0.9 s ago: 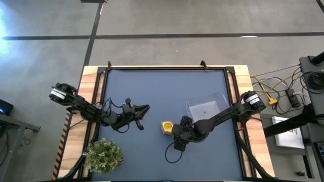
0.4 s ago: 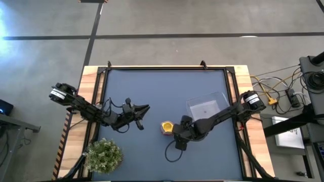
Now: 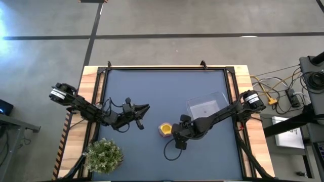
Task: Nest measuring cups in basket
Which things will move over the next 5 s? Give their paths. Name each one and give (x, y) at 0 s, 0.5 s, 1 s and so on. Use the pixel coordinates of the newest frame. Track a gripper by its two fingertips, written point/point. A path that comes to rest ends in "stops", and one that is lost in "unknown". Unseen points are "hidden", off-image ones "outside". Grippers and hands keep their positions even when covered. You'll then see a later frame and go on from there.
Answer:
nested measuring cups with yellow top cup: (170, 130) (174, 127) (185, 117) (204, 104) (205, 108) stops
robot's left gripper: (149, 105)/(150, 106) (149, 105)/(150, 106) (149, 105)/(150, 106) (149, 105)/(150, 106) (149, 105)/(150, 106) (149, 104)/(150, 105) (149, 104)/(150, 105) (149, 105)/(150, 106) (149, 99)/(149, 100) (135, 84)/(136, 85) (128, 82)/(128, 83)
robot's right gripper: (176, 134)/(176, 130) (175, 134)/(175, 129) (191, 120)/(192, 116) (211, 108)/(212, 104) (213, 111)/(214, 107) (210, 112)/(211, 108) (210, 113)/(211, 107) (210, 112)/(212, 103) (207, 100)/(208, 95) (220, 95)/(220, 95) (214, 99)/(214, 99)

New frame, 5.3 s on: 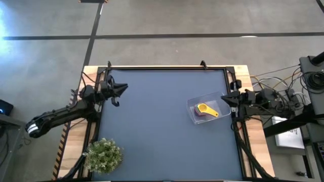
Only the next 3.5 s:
robot's left gripper: (128, 85)/(128, 86) (130, 89)/(130, 90) (131, 90)/(131, 91) stops
robot's right gripper: (217, 98)/(217, 98) (209, 102)/(209, 102) (206, 104)/(206, 104) (204, 100)/(204, 100) stops

